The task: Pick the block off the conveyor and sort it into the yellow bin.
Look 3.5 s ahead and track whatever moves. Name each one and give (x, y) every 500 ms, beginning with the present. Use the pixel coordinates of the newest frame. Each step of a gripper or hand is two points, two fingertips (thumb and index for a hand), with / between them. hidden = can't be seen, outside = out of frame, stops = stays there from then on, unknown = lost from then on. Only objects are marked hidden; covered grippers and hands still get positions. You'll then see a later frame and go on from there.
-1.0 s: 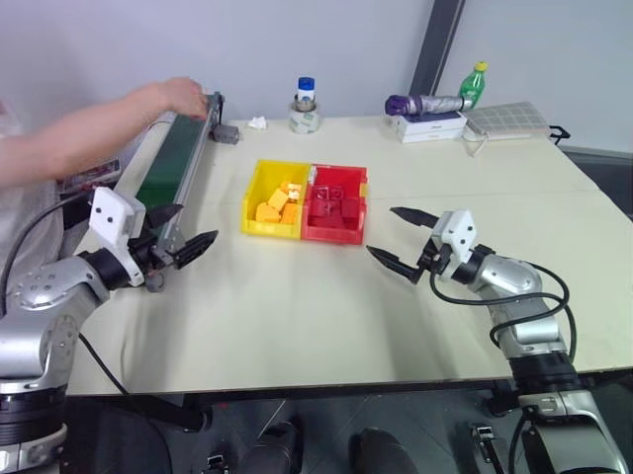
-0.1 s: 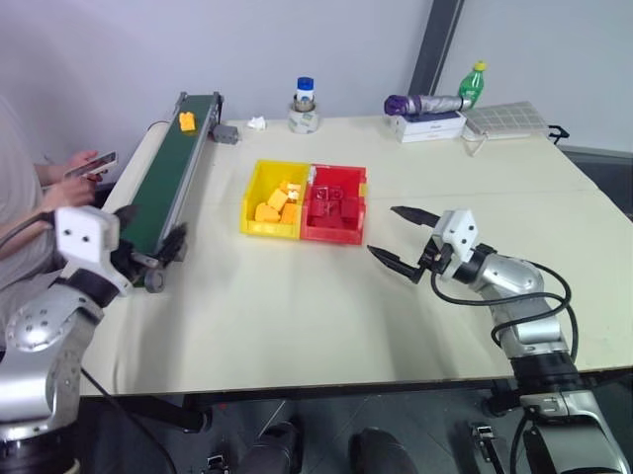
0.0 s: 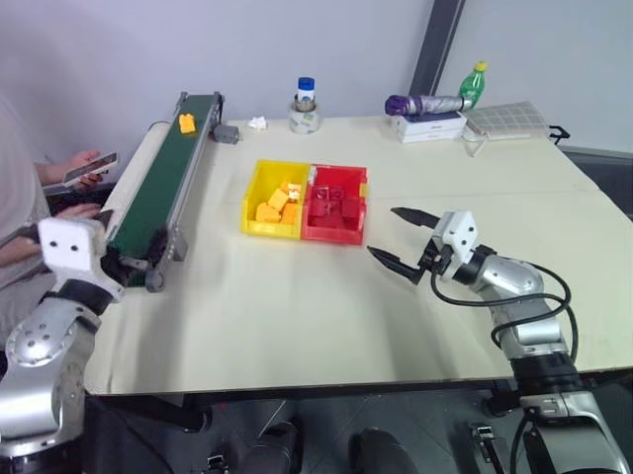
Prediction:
yellow toy block: (187, 123) (184, 135) (177, 149) (172, 163) (165, 178) (155, 195) (151, 210) (210, 151)
left gripper: (113, 210)/(164, 228) (99, 243)/(154, 243) (104, 236)/(158, 237) (109, 225)/(161, 225) (119, 206)/(166, 206) (129, 197)/(166, 196) (139, 206)/(162, 208) (197, 150)/(222, 152)
hand on the right: (90, 207)/(101, 207) (81, 221)/(101, 212) (78, 223)/(99, 213) (77, 223)/(99, 213) (76, 224)/(98, 214) (75, 222)/(97, 212) (75, 223)/(97, 213) (87, 218)/(109, 208)

